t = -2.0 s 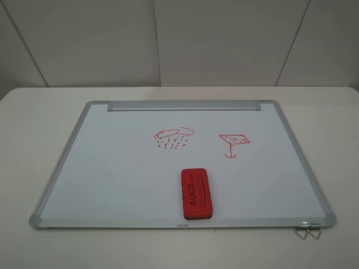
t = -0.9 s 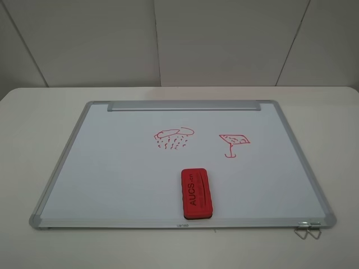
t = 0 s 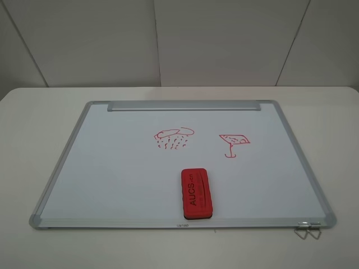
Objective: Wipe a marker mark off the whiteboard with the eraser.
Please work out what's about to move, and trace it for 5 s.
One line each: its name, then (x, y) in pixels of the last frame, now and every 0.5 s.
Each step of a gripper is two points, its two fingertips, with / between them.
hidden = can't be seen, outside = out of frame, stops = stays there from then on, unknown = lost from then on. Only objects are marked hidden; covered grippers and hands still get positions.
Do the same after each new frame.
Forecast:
black robot gripper: outside outside (296, 109)/(344, 102) (229, 136)/(271, 127) (200, 154)/(240, 145) (183, 167)/(225, 161) (175, 181)/(217, 177) (174, 189)/(215, 186) (174, 189)/(215, 186) (176, 190)/(214, 187) (180, 192)/(213, 188)

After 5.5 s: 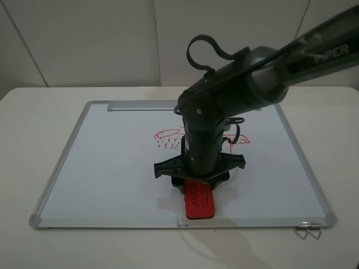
red whiteboard eraser: (199, 193) (173, 154) (149, 137) (148, 145) (157, 141) (178, 132) (197, 124) (201, 122) (184, 131) (146, 154) (149, 156)
black robot gripper: (183, 193)/(213, 189) (159, 155)/(187, 147) (137, 141)/(160, 129) (136, 150)/(158, 138) (145, 145)/(167, 134) (166, 135)/(188, 126) (185, 126)/(207, 119) (189, 124)/(211, 118) (172, 135)/(194, 126) (132, 159)/(157, 149) (136, 160)/(160, 150)

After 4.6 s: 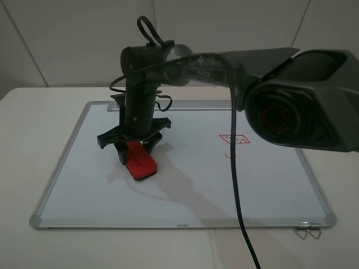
red whiteboard eraser: (138, 159) (152, 155) (181, 150) (202, 137) (216, 118) (263, 142) (293, 171) (294, 180) (294, 189) (292, 191) (289, 190)
black robot gripper: (124, 164)/(149, 154) (138, 159)/(163, 149) (167, 153)/(191, 144) (188, 140)/(213, 133) (199, 120)/(227, 114) (245, 144)/(277, 138) (275, 170)/(309, 166) (275, 179)/(310, 174) (276, 187)/(310, 183) (274, 177)/(312, 174) (281, 156)/(326, 154)

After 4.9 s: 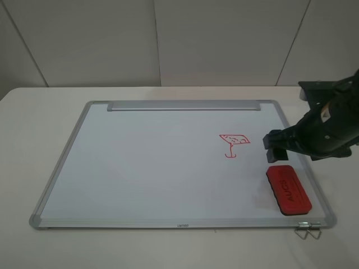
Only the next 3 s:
black robot gripper: (270, 162)/(314, 160) (307, 140)/(358, 140) outside outside outside outside outside

